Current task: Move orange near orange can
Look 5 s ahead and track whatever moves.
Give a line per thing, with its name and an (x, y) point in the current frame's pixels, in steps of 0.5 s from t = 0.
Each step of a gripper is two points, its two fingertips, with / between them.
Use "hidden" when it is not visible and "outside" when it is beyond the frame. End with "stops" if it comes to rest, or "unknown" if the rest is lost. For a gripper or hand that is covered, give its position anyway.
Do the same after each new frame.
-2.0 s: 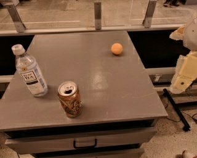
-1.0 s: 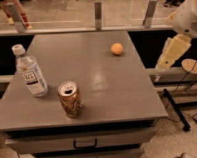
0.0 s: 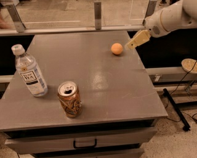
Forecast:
orange fruit: (117, 49) (117, 49) (117, 49) (118, 48) (118, 46) (118, 45) (117, 43) (127, 39) (142, 41) (145, 46) (144, 54)
robot gripper with yellow fingers: (127, 47)/(143, 23) (118, 50)/(133, 29) (113, 53)/(128, 34) (114, 51)/(124, 38) (115, 49)/(120, 43) (115, 48)/(119, 42) (114, 46)/(119, 39) (125, 43)/(129, 34) (141, 45)/(144, 35) (145, 51)/(147, 40) (144, 59)/(145, 47)

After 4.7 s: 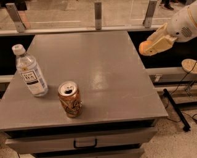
orange fruit: (147, 48) (143, 57) (136, 69) (126, 82) (117, 95) (110, 96) (104, 97) (98, 99) (97, 102) (96, 105) (95, 106)
robot gripper with yellow fingers: (146, 53)/(147, 41) (143, 62)/(143, 50) (137, 74)/(135, 61) (129, 88)/(126, 73) (120, 101)/(116, 85) (113, 102)/(110, 86) (107, 104)/(103, 87) (101, 106)/(98, 89) (99, 109)/(97, 92) (98, 112)/(95, 95) (97, 113)/(95, 96)

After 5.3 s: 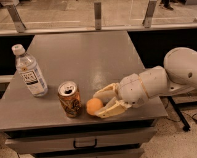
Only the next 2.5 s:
orange fruit: (95, 107) (94, 110) (96, 111) (96, 111) (95, 110) (95, 113)
robot gripper with yellow fingers: (96, 114)/(94, 97) (96, 117)/(93, 99) (103, 130)/(95, 88) (106, 130)/(99, 81) (110, 122)/(102, 71) (120, 110)/(109, 60)

